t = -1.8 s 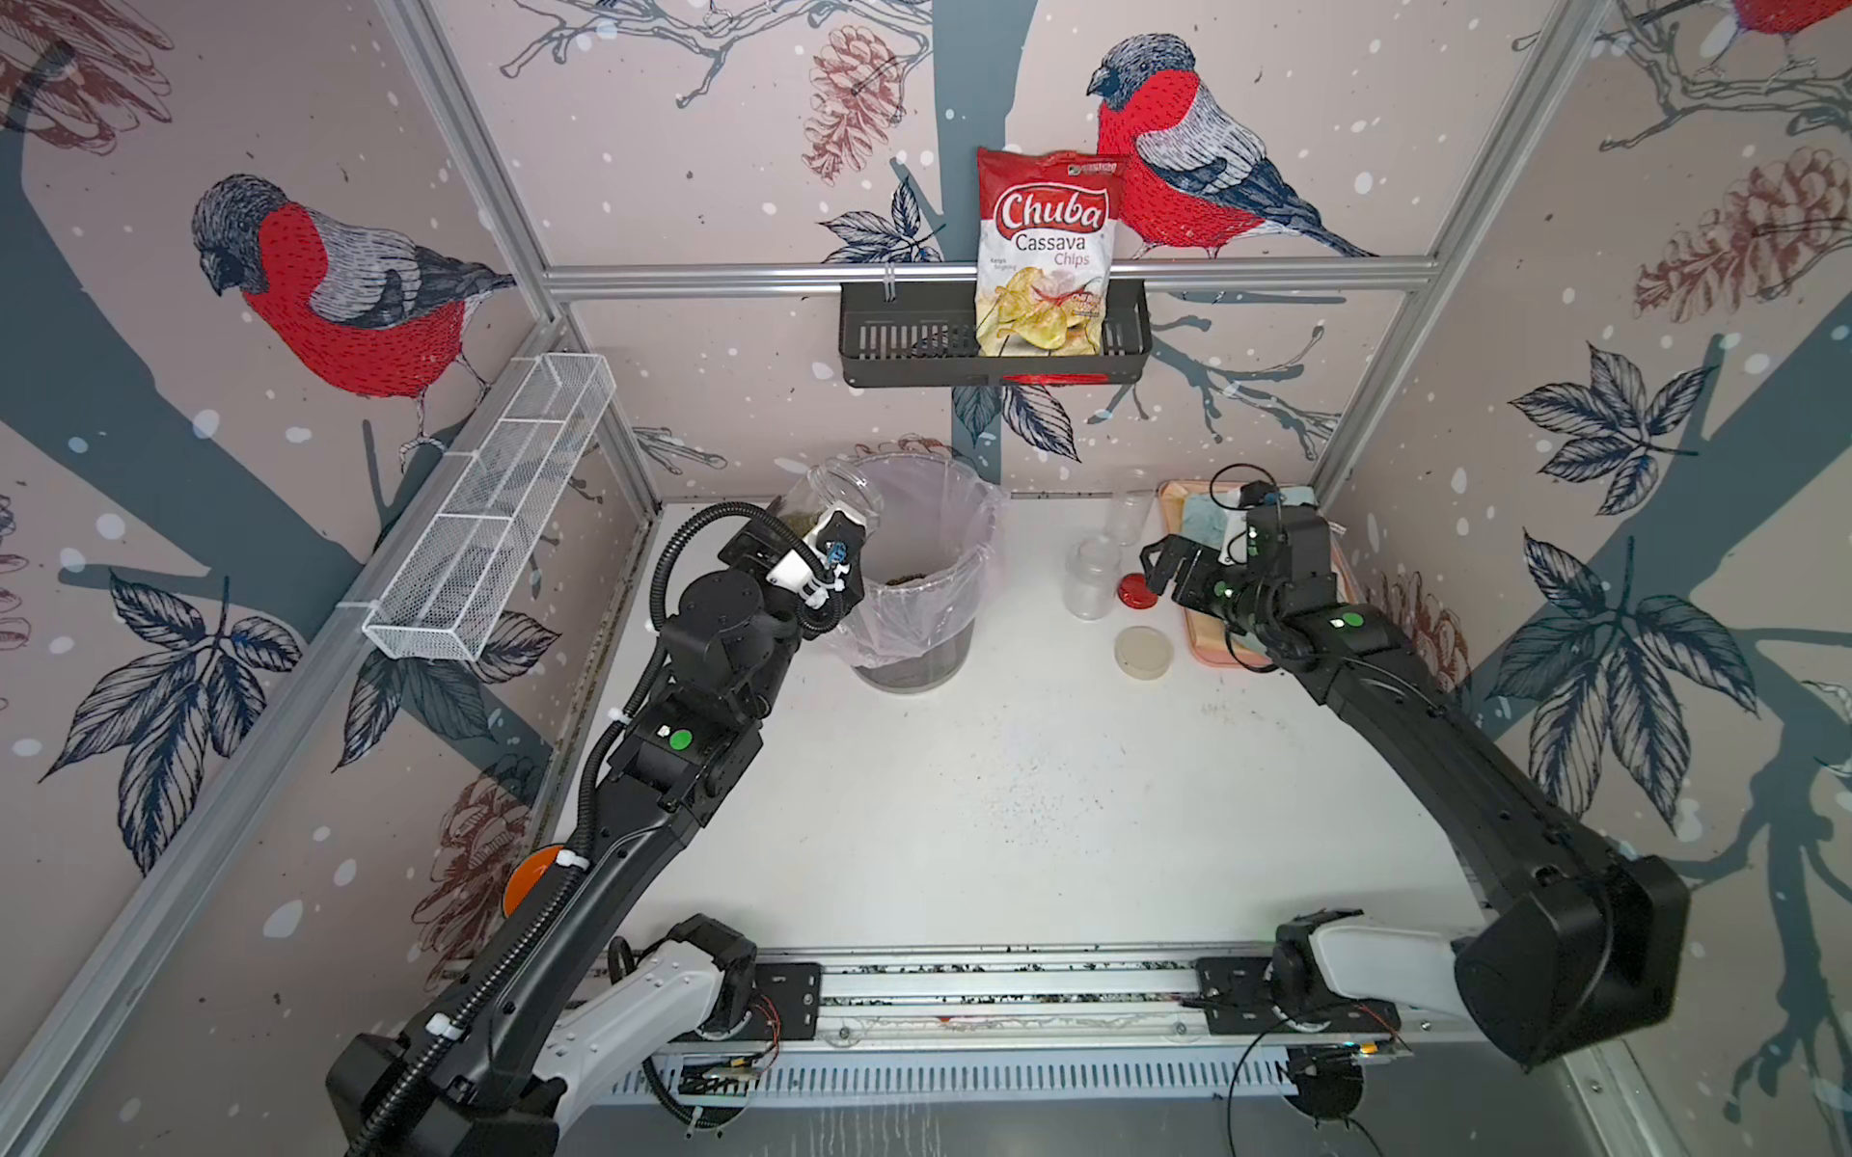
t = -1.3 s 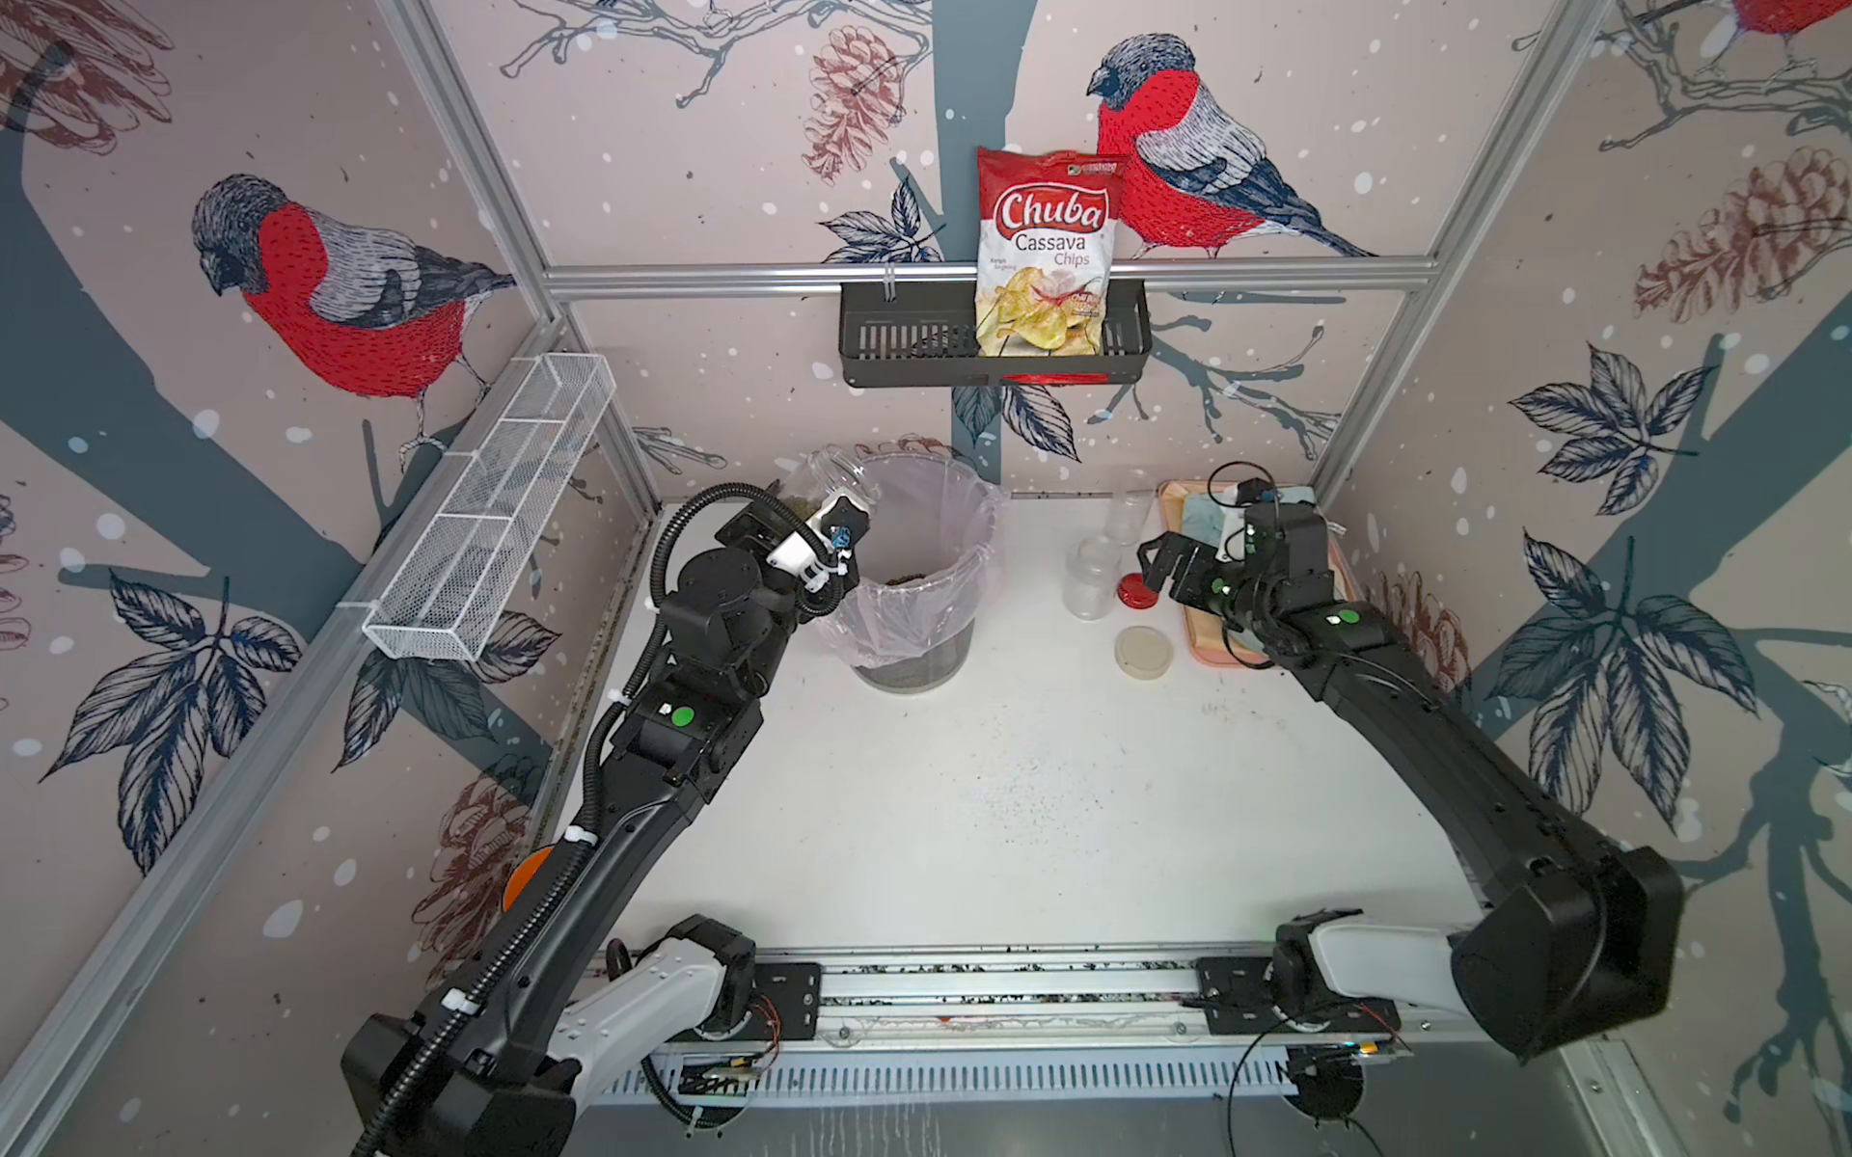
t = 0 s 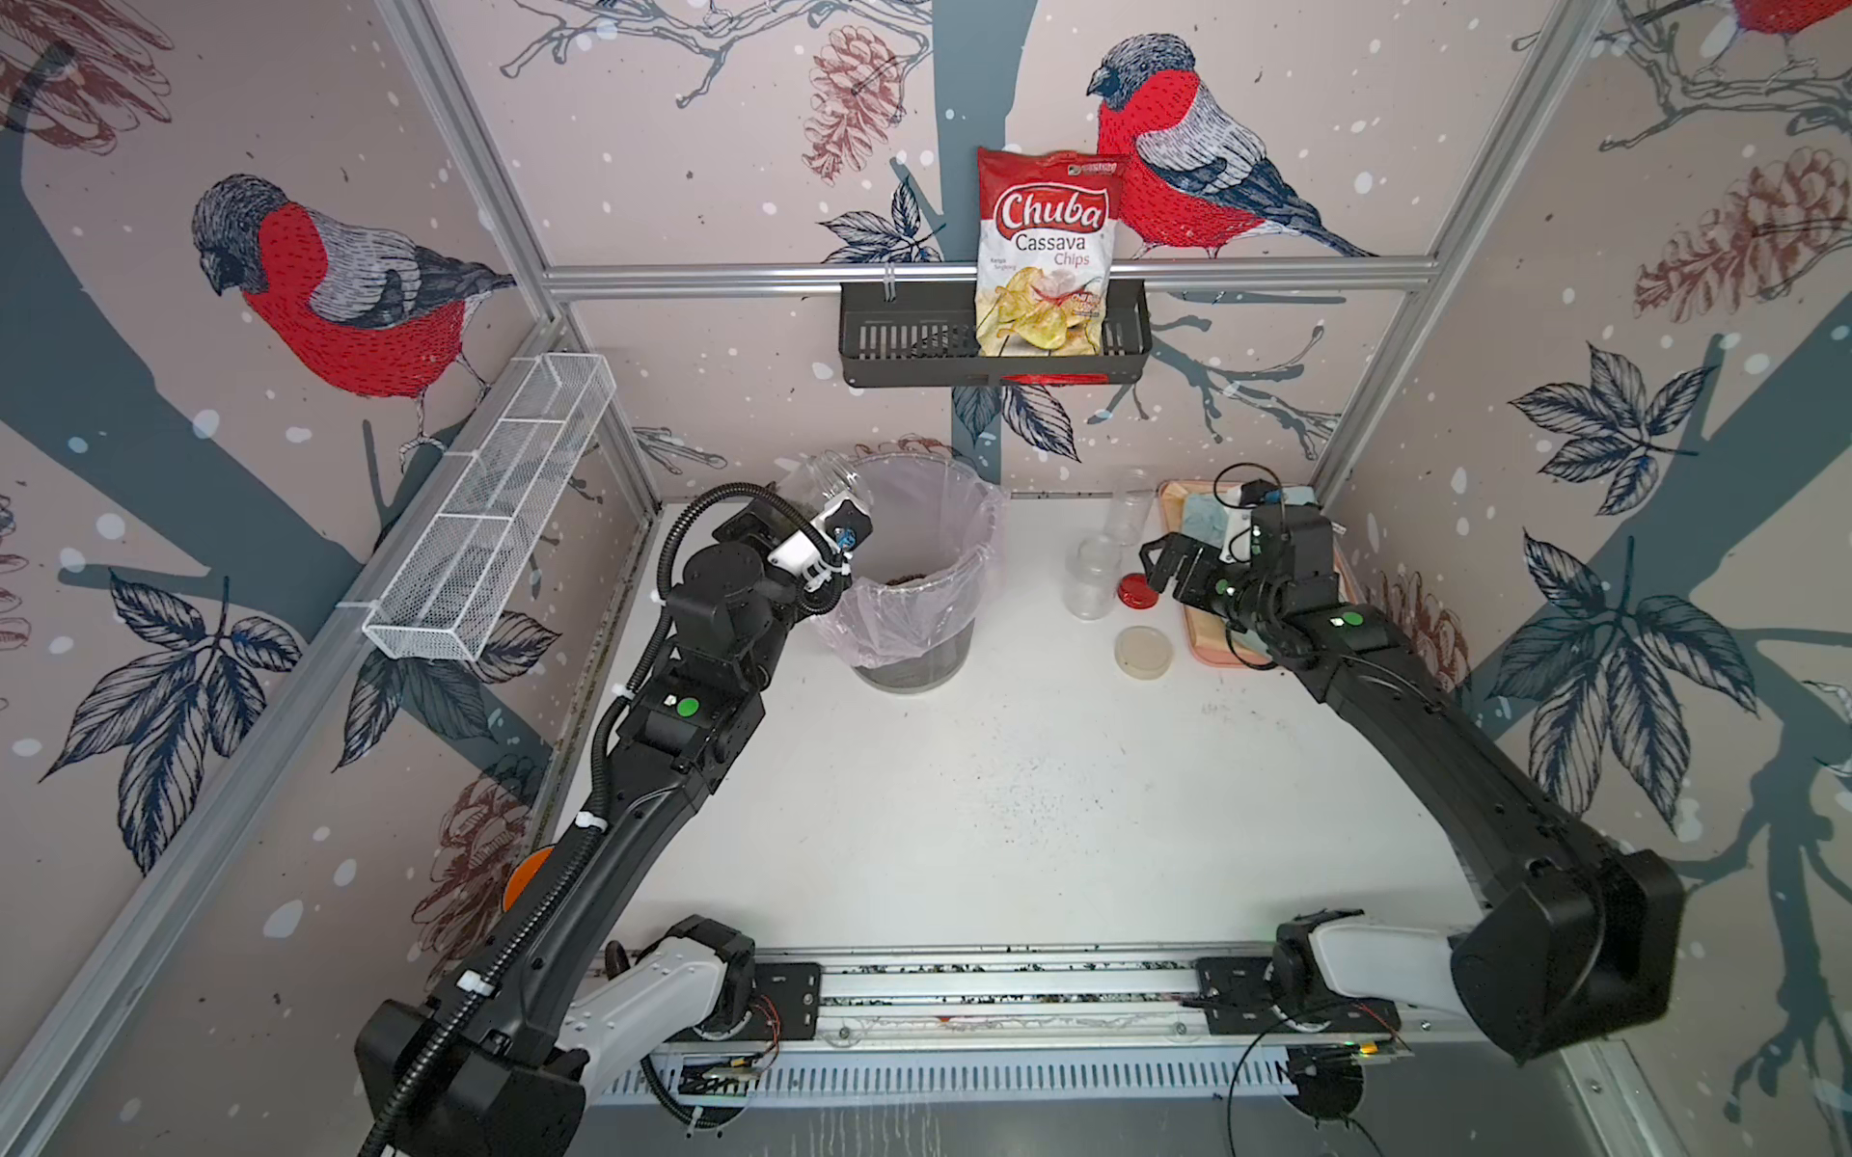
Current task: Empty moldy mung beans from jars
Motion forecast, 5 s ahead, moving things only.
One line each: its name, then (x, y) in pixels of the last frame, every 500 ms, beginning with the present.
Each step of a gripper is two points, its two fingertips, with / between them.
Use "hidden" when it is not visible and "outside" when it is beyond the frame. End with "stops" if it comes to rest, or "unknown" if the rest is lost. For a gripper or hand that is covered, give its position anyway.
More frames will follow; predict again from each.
clear glass jar: (822, 486) (822, 484) (822, 483) (827, 487) (841, 494) (851, 498) stops
robot's left gripper: (773, 486)/(830, 533) (771, 475)/(824, 526) (774, 476)/(817, 529) (782, 482)/(817, 537) (801, 489)/(828, 546) (809, 484)/(829, 543) (806, 473)/(820, 534) (814, 455)/(818, 518) stops

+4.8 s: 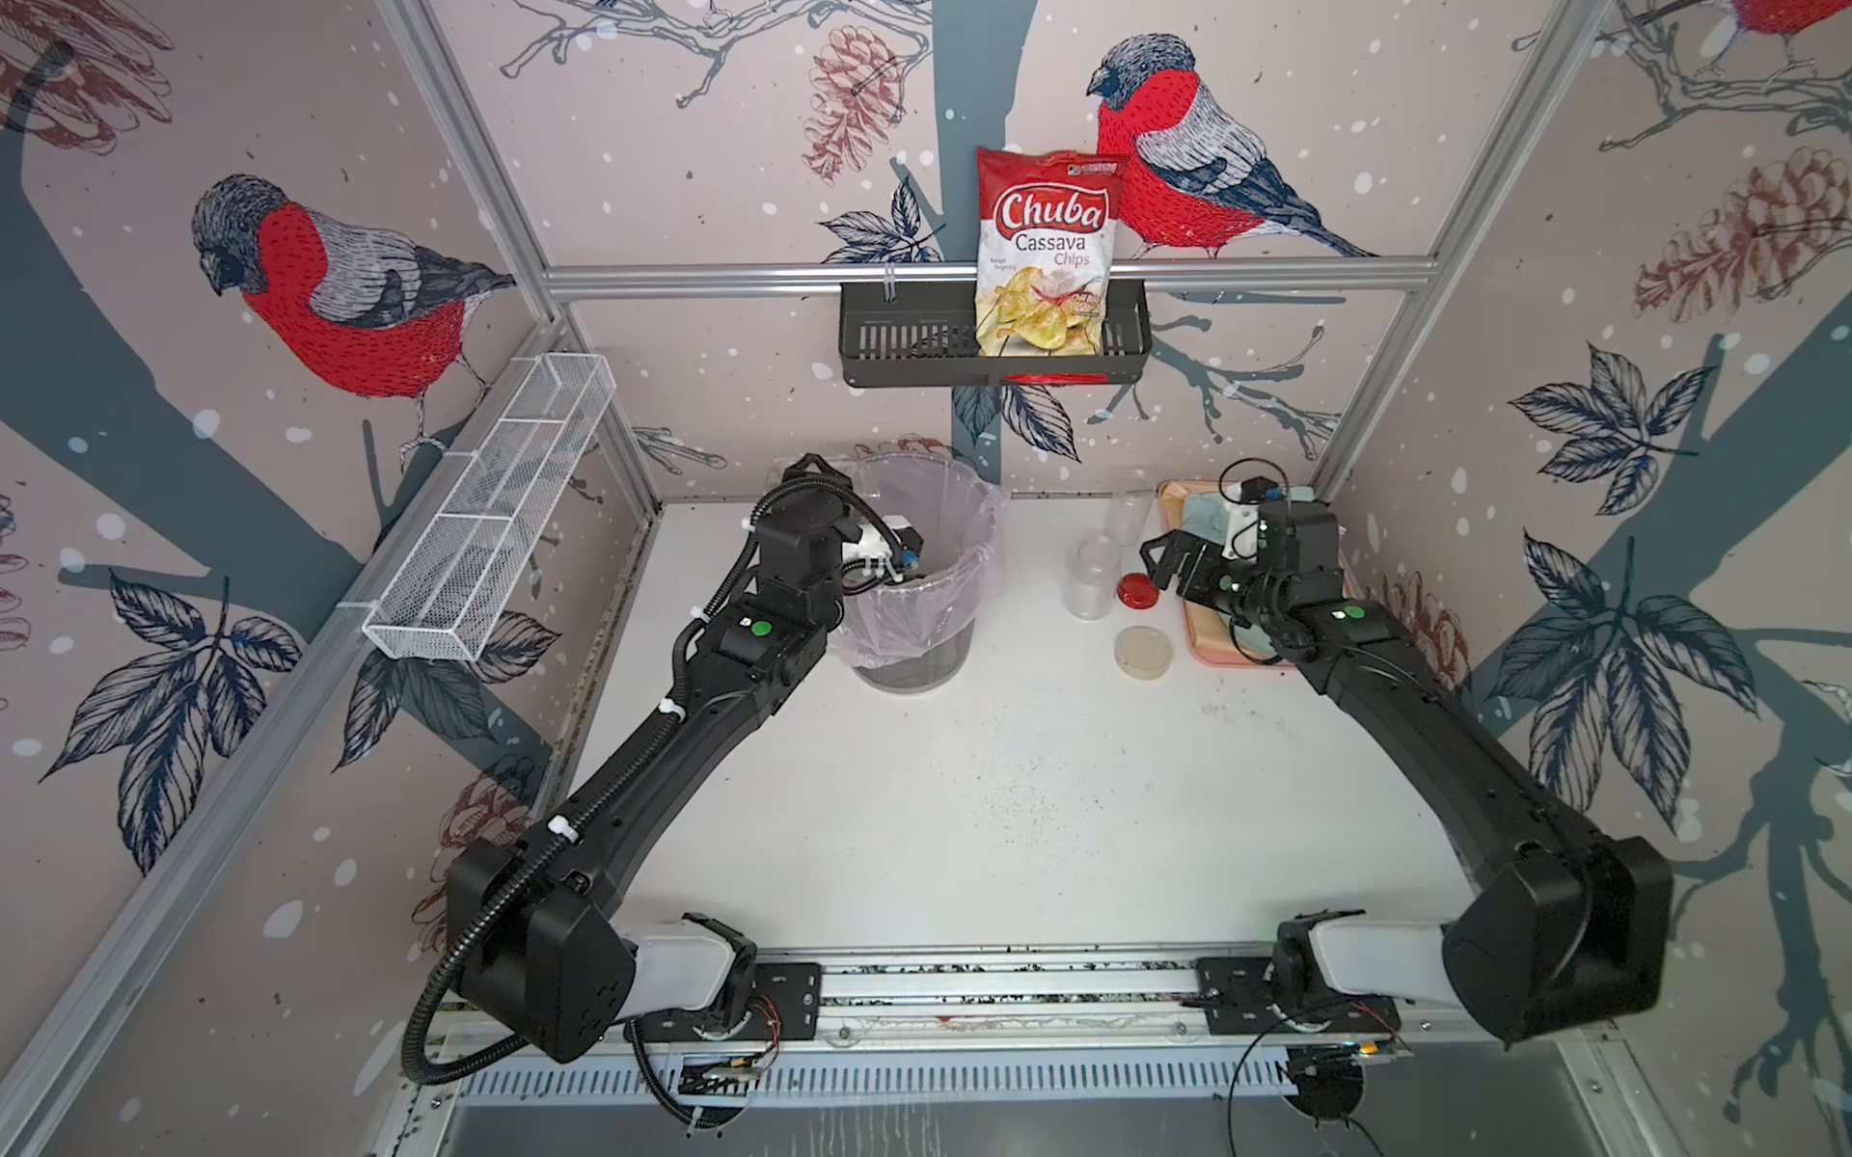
clear glass jar: (860, 495) (855, 493) (857, 490) (863, 488) (868, 485) (870, 483) (871, 480) (878, 481) (885, 483) (897, 477) (901, 477)
robot's left gripper: (814, 457)/(803, 516) (819, 456)/(804, 514) (824, 445)/(803, 502) (832, 453)/(807, 510) (845, 449)/(818, 507) (850, 455)/(824, 512) (859, 446)/(835, 502) (869, 451)/(847, 507) (885, 455)/(862, 509) (903, 453)/(878, 505) (911, 452)/(885, 504)
robot's right gripper: (1145, 548)/(1204, 571) (1145, 549)/(1203, 572) (1144, 550)/(1203, 572) (1143, 545)/(1202, 567) (1138, 542)/(1197, 564) (1136, 516)/(1194, 537) (1000, 425)/(1051, 412) (968, 471)/(983, 434) (935, 485)/(942, 448) (916, 493)/(922, 457) (900, 514)/(908, 470)

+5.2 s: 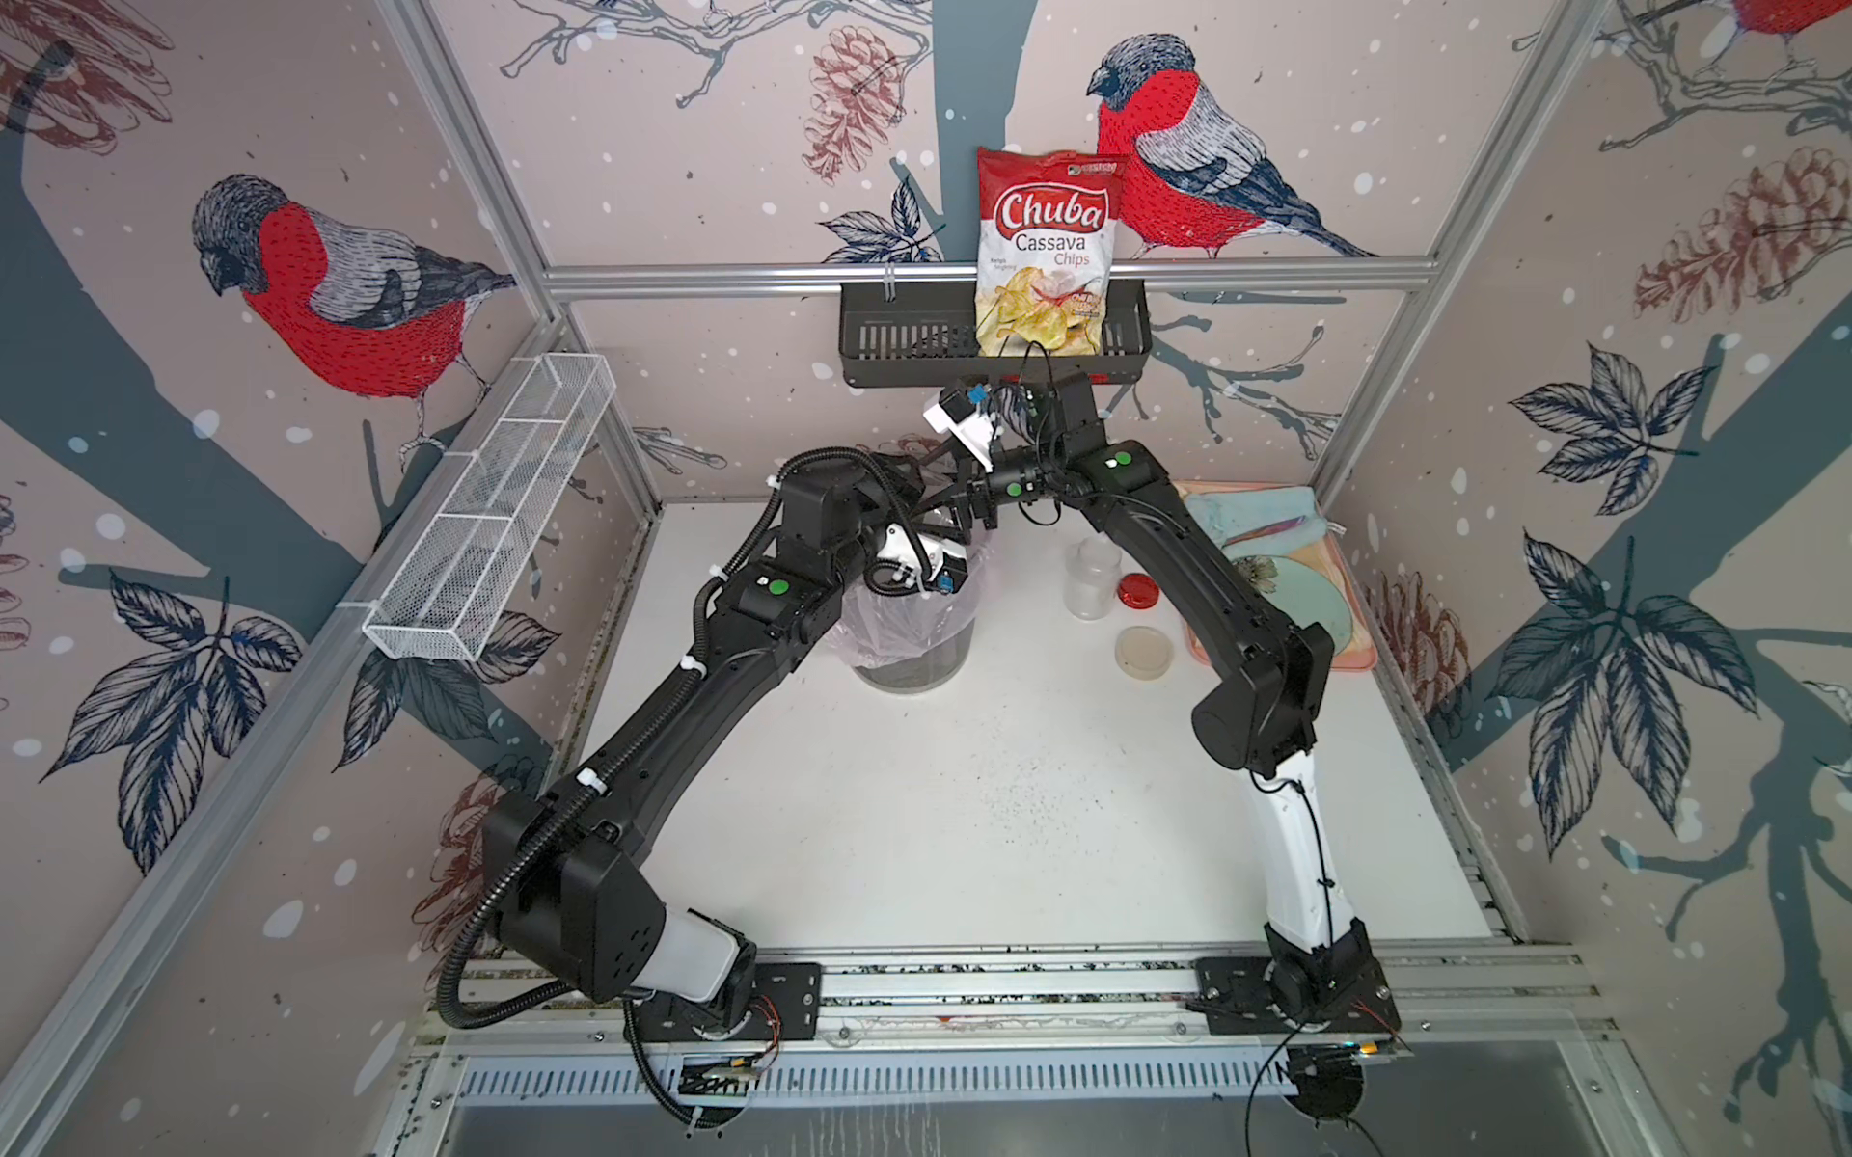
robot's left gripper: (914, 459)/(886, 511) (914, 456)/(888, 507) (911, 449)/(885, 501) (908, 450)/(883, 503) (907, 454)/(882, 506) (909, 446)/(882, 509) (895, 449)/(874, 513) (876, 435)/(866, 500) (870, 447)/(888, 517) (830, 443)/(898, 518) (819, 512)/(898, 582)

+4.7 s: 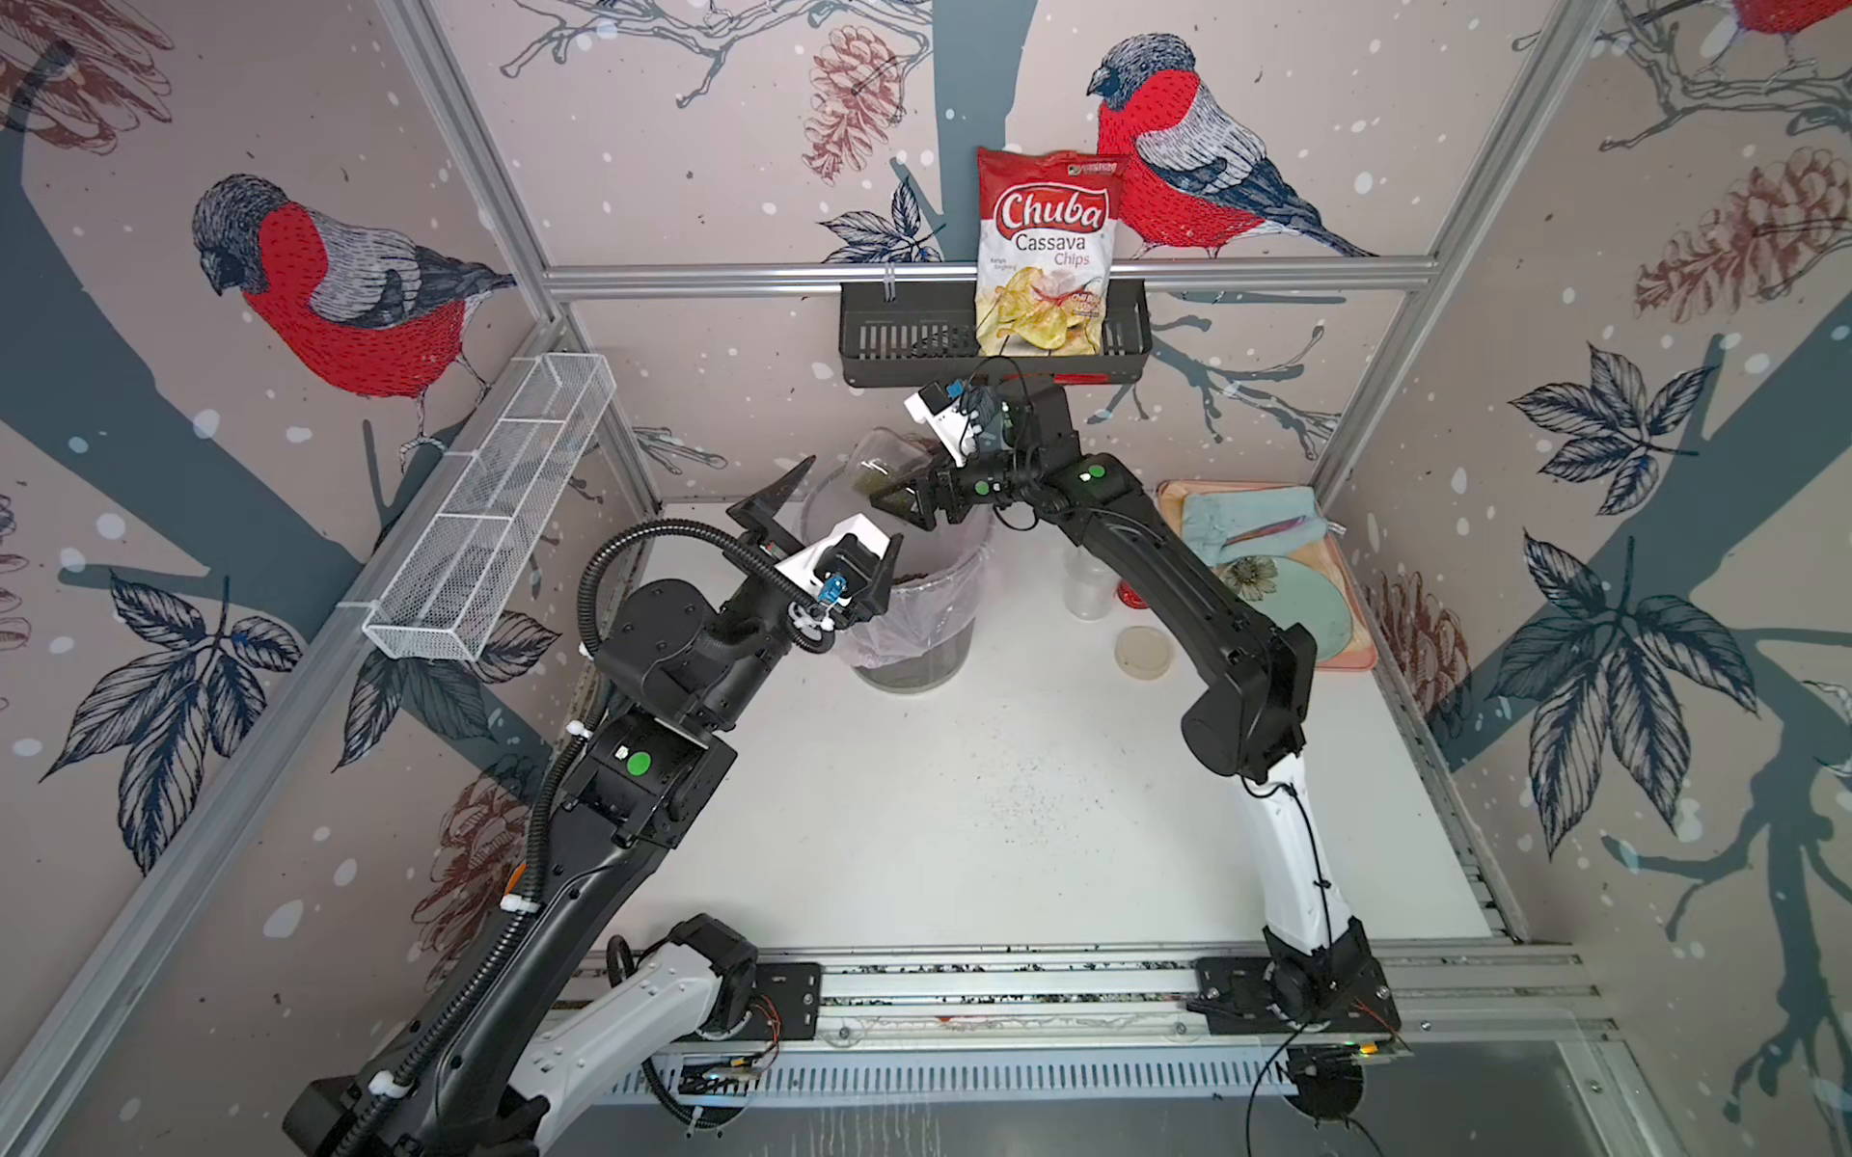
clear glass jar: (888, 471) (897, 469) (878, 469) (862, 469) (872, 457) (881, 440) (878, 423) (876, 417) (874, 414) (867, 411) (863, 404)
robot's left gripper: (816, 461)/(894, 534) (821, 549)/(898, 615) (813, 590)/(888, 647) (807, 606)/(883, 660) (806, 607)/(882, 661) (806, 607)/(882, 660) (804, 611)/(880, 664) (805, 613)/(881, 665) (813, 614)/(888, 667) (828, 620)/(901, 677) (826, 620)/(900, 676)
robot's right gripper: (871, 499)/(898, 471) (879, 495)/(910, 467) (861, 493)/(897, 464) (841, 495)/(884, 464) (844, 484)/(890, 455) (850, 464)/(900, 436) (845, 439)/(898, 413) (834, 441)/(889, 415) (837, 436)/(895, 412) (832, 427)/(892, 401) (826, 415)/(887, 389)

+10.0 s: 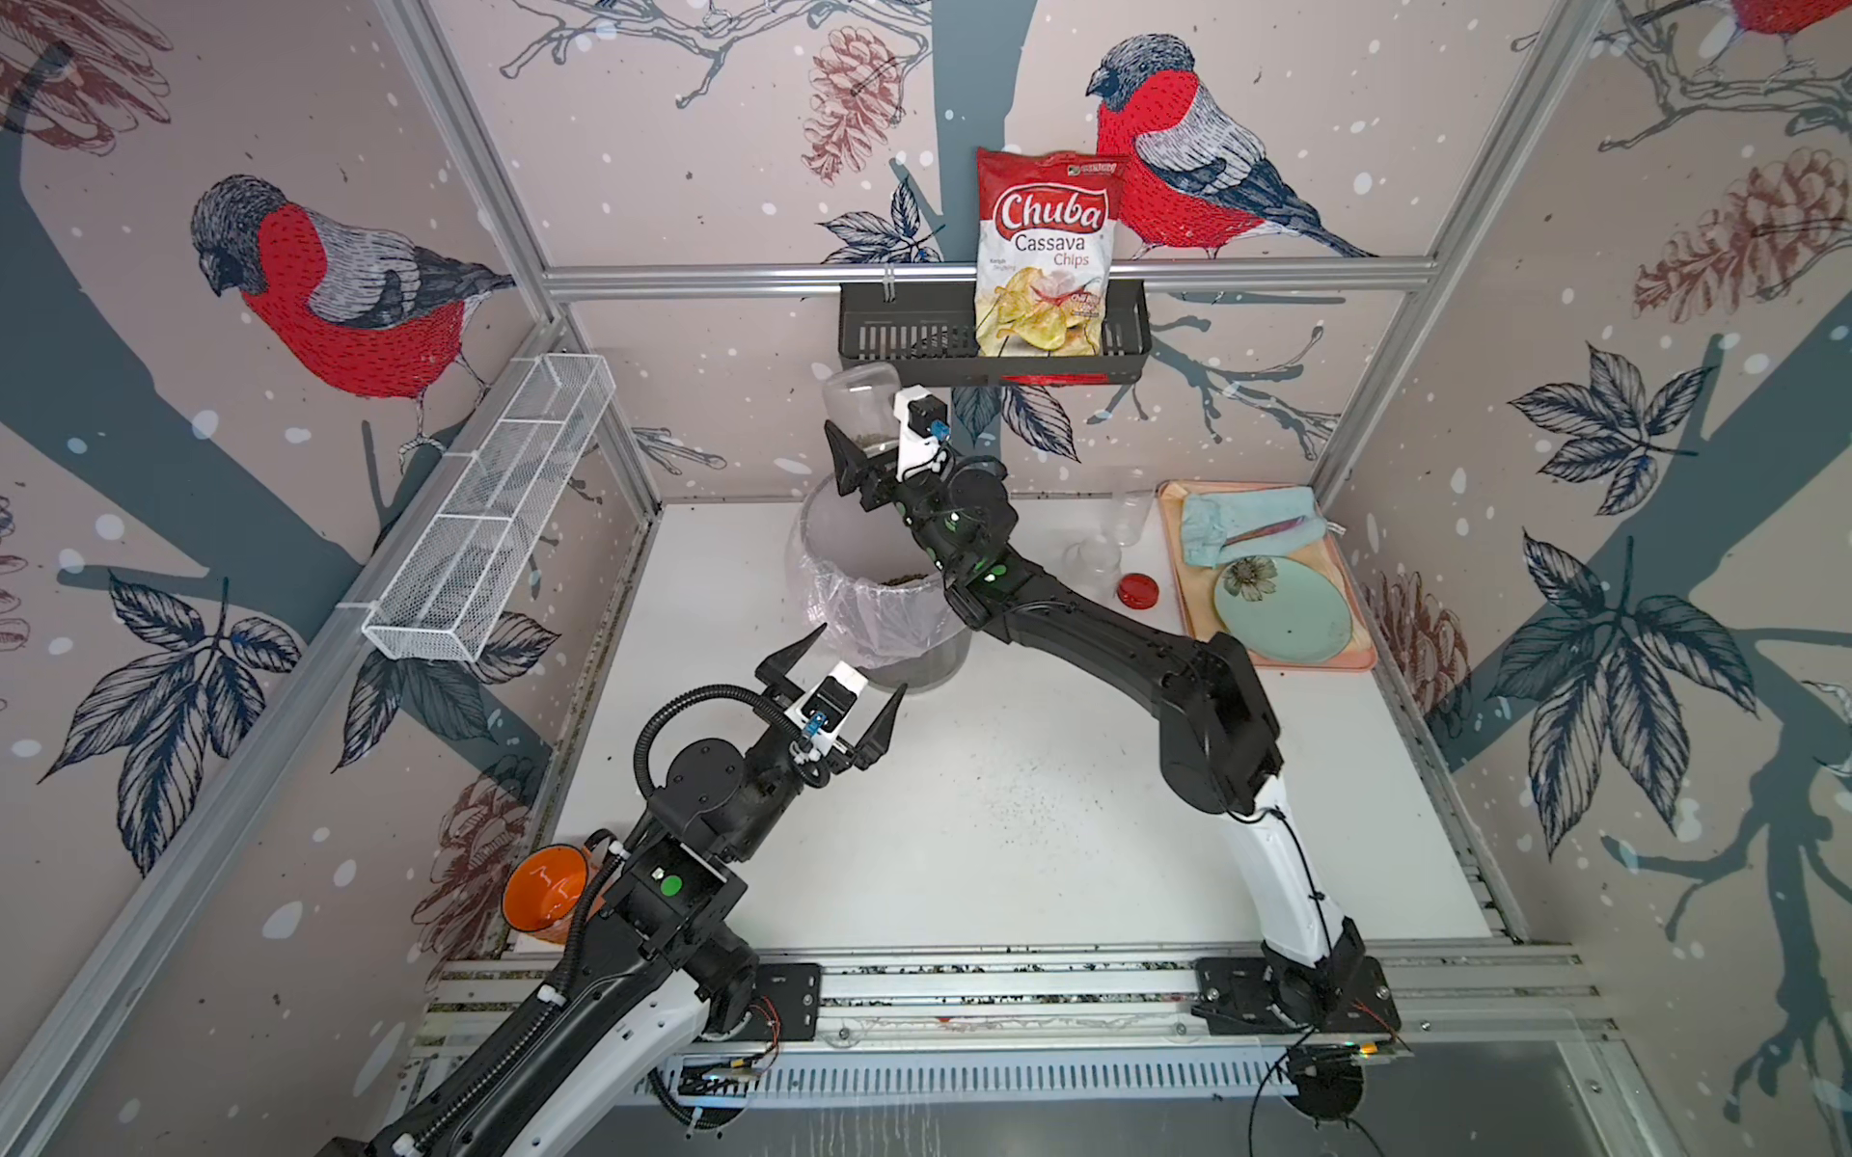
clear glass jar: (865, 411) (877, 424) (884, 411) (888, 403) (885, 402) (881, 399) (884, 392) (888, 369) (927, 326) (929, 344) (886, 389)
robot's right gripper: (828, 421)/(890, 399) (828, 434)/(888, 411) (843, 422)/(907, 391) (847, 404)/(910, 380) (841, 405)/(902, 383) (839, 399)/(899, 377) (835, 400)/(897, 378) (838, 384)/(900, 363) (880, 333)/(916, 334) (912, 338)/(912, 352) (834, 434)/(858, 423)

